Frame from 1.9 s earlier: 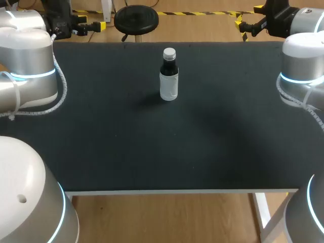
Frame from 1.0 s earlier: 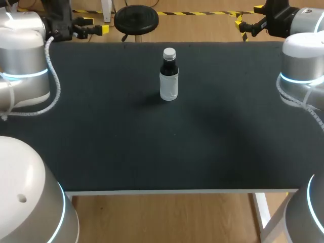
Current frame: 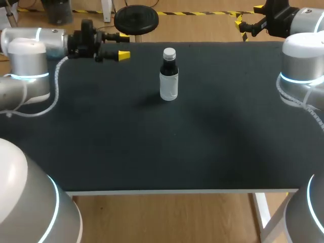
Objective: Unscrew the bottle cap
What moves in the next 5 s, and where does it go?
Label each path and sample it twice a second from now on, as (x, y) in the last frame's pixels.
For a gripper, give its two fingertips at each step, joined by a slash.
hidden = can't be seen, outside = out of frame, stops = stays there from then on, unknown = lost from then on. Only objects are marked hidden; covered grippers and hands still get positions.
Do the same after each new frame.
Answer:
dark bottle with white label: (169, 76) (169, 76) (169, 76) (169, 76) (169, 76) (169, 76) (169, 76) (167, 74) (165, 73) stops
white bottle cap: (170, 53) (170, 53) (170, 53) (170, 53) (170, 53) (170, 53) (170, 52) (167, 50) (165, 49) stops
robot's left gripper: (130, 38)/(129, 52) (144, 43)/(141, 57) (159, 49)/(154, 63) (169, 52)/(161, 65) (174, 53)/(166, 66) (178, 53)/(169, 67) (178, 55)/(171, 65) (174, 56)/(170, 62) (171, 55)/(166, 62) stops

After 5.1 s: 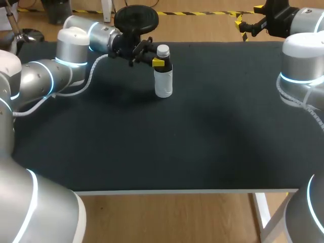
robot's right gripper: (235, 23)/(252, 10) (232, 22)/(248, 10) (206, 27)/(221, 16) (186, 39)/(200, 26) (171, 47)/(185, 34) (158, 52)/(173, 39) (155, 56)/(168, 43) (153, 57)/(166, 45) (155, 54)/(163, 47) (159, 51)/(164, 46) (161, 49)/(163, 43)

